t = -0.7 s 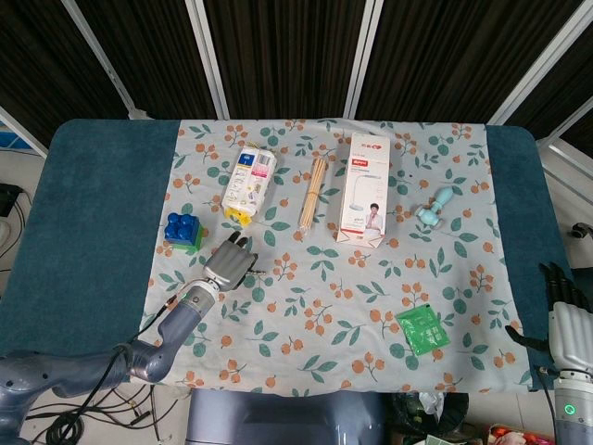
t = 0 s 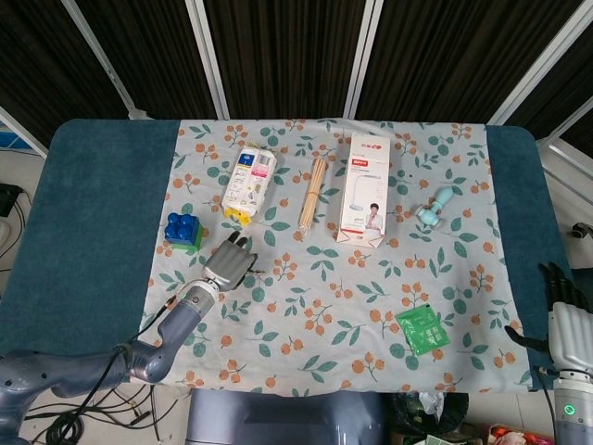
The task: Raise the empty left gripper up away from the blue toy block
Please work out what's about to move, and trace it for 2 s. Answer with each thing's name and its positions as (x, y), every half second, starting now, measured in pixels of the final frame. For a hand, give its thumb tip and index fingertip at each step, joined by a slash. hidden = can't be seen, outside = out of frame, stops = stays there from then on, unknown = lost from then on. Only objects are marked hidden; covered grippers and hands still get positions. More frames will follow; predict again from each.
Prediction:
small dark metal piece: (256, 272) (258, 268) (265, 253) (280, 233) (292, 227)
left robot hand: (248, 272)/(250, 269) (249, 268)/(251, 266) (256, 253)/(258, 250) (270, 234)/(273, 230) (281, 228)/(284, 223)

